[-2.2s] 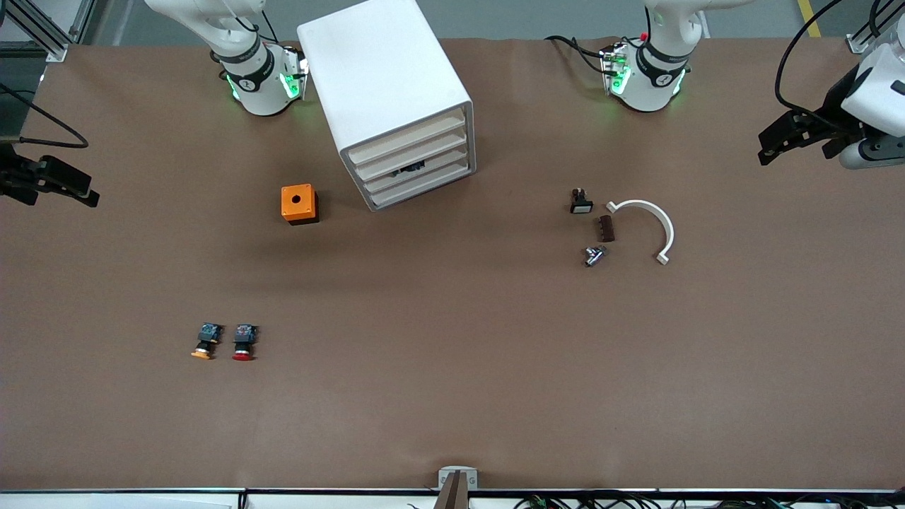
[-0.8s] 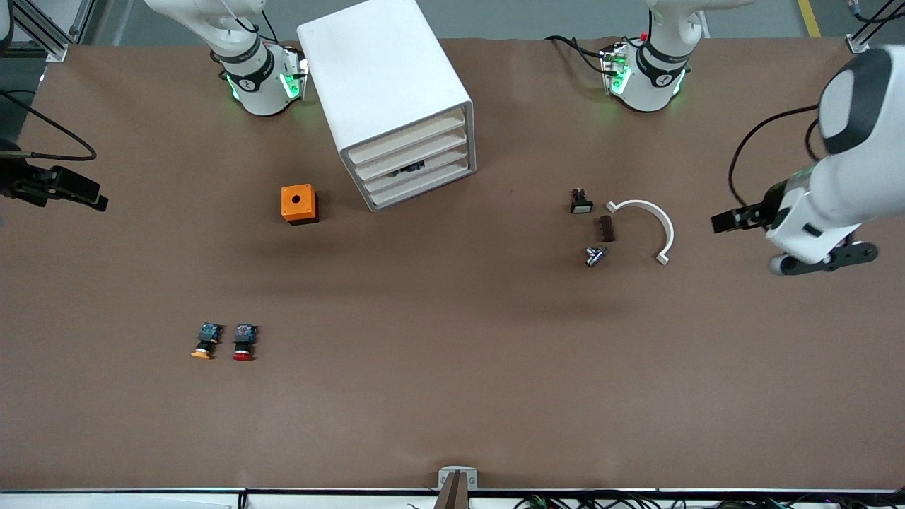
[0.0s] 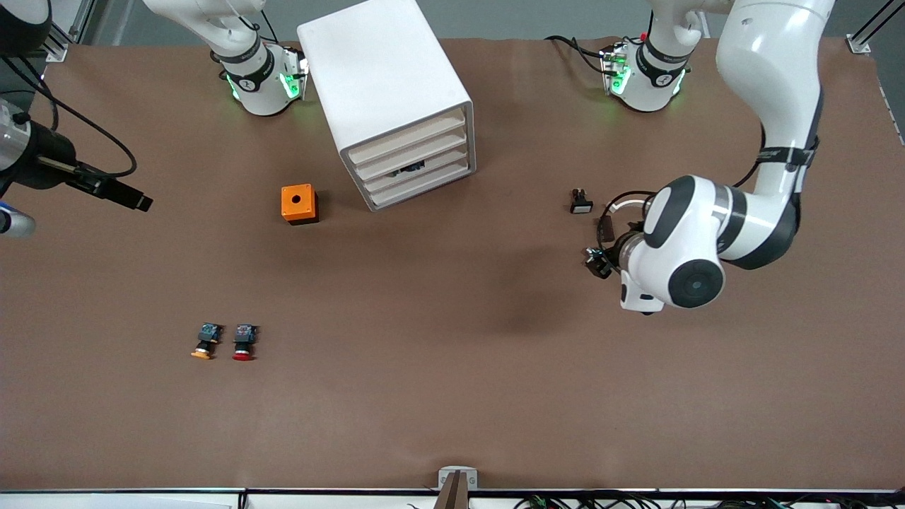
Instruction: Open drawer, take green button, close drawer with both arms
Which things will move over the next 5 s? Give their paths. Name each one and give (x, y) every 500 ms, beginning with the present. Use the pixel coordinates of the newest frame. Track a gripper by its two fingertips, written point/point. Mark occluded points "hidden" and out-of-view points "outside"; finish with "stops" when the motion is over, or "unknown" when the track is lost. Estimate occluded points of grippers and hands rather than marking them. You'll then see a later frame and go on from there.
white drawer: (397, 137) (397, 137) (397, 137) (397, 137) (402, 145) (412, 165) (423, 184) (428, 195) stops
green button: (409, 168) (409, 168) (409, 168) (409, 168) (413, 177) (424, 197) (434, 217) (440, 228) stops
robot's left gripper: (595, 254)/(628, 227) (547, 241)/(566, 208) (494, 212)/(503, 181) (456, 178)/(454, 156) (447, 166)/(443, 152) (444, 159)/(443, 155) (469, 208)/(468, 204) (483, 233)/(482, 217) (522, 269)/(522, 237) (574, 297)/(576, 260) (564, 309)/(573, 271)
robot's right gripper: (104, 184)/(149, 205) (131, 178)/(170, 205) (171, 167)/(200, 202) (216, 157)/(243, 195) (265, 142)/(290, 182) (275, 140)/(299, 183) (300, 135)/(323, 179) (373, 163)/(394, 204) (415, 193)/(433, 229) (430, 202)/(447, 235) (438, 210)/(455, 241)

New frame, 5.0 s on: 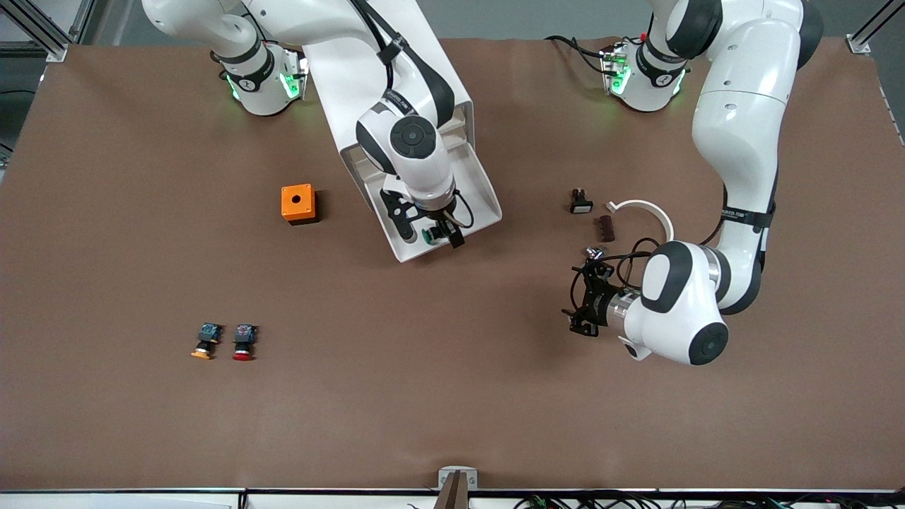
white drawer: (428, 195) (428, 195) (428, 195) (428, 195) (428, 195) (428, 195) (424, 189) (415, 171) (404, 150) (397, 137) (397, 137)
green button: (440, 228) (440, 231) (436, 235) (396, 261) (328, 306) (287, 340) (287, 347) stops
robot's left gripper: (564, 309)/(574, 270) (545, 306)/(564, 270) (552, 311)/(577, 279) (545, 316)/(578, 295) (493, 307)/(530, 295) (463, 283)/(499, 272) (436, 252)/(470, 238) (417, 220)/(449, 205) (401, 194)/(433, 179) (400, 192)/(432, 177) (449, 259)/(482, 238)
robot's right gripper: (438, 210)/(455, 241) (443, 219)/(454, 237) (442, 223)/(450, 236) (399, 246)/(412, 256) (313, 297)/(330, 301) (279, 331)/(296, 330) (282, 338)/(298, 337) (269, 342)/(300, 341) (222, 353)/(263, 353) (144, 314)/(189, 318) (88, 253)/(138, 257)

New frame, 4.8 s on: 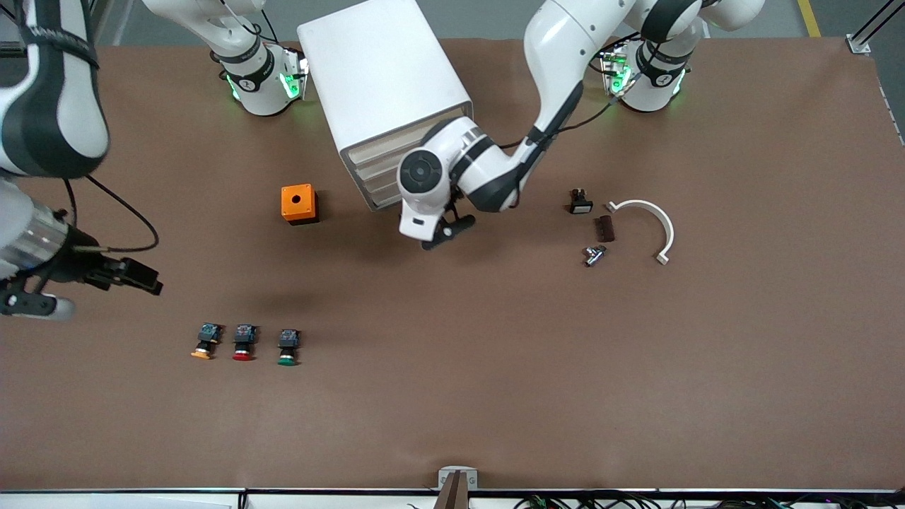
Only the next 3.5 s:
robot's left gripper: (417, 221)/(448, 204) (486, 282)/(520, 260) (589, 287)/(633, 264) (707, 272)/(760, 251) (770, 239)/(830, 228) (781, 193)/(841, 184) (777, 178)/(836, 170) (759, 171)/(817, 164)
robot's right gripper: (111, 286)/(158, 291) (66, 218)/(117, 222) (63, 195)/(113, 201) (58, 202)/(110, 208) (46, 201)/(101, 206) stops

